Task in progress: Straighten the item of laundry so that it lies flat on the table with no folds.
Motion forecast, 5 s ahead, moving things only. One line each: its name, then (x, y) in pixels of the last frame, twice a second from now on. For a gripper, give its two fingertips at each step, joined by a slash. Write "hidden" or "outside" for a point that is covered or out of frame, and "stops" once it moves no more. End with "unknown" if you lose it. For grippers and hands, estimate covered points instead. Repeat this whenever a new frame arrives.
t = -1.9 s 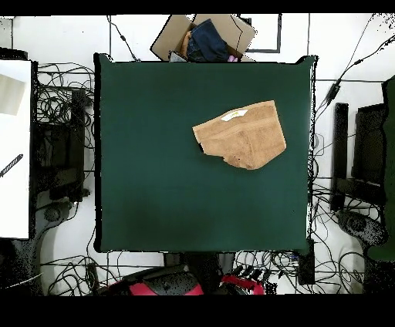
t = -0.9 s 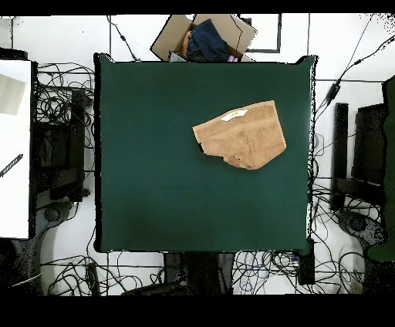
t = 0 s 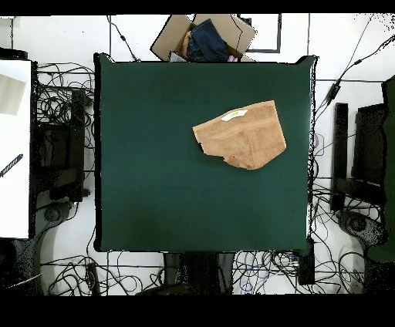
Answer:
gripper: (262, 294)/(275, 294) (262, 282)/(274, 282) (256, 273)/(267, 272) (248, 271)/(258, 269) (242, 273)/(250, 269) (255, 258)/(262, 258) (272, 251)/(278, 259) (284, 255)/(292, 264) (272, 239)/(281, 247) (252, 228)/(261, 233) (237, 224)/(246, 227)

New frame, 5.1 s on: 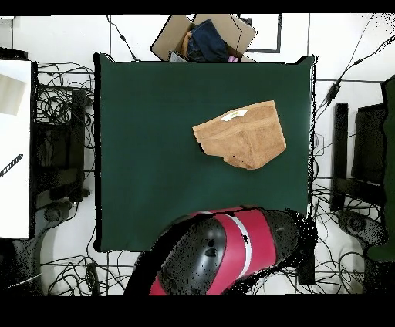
gripper: (233, 223)/(243, 226) (227, 222)/(237, 225) (226, 222)/(236, 225) (226, 222)/(236, 224) (226, 222)/(235, 224) (226, 222)/(235, 224) (225, 221)/(235, 224) (224, 221)/(234, 224) (222, 221)/(232, 224) (217, 225)/(227, 227) (214, 227)/(223, 228)

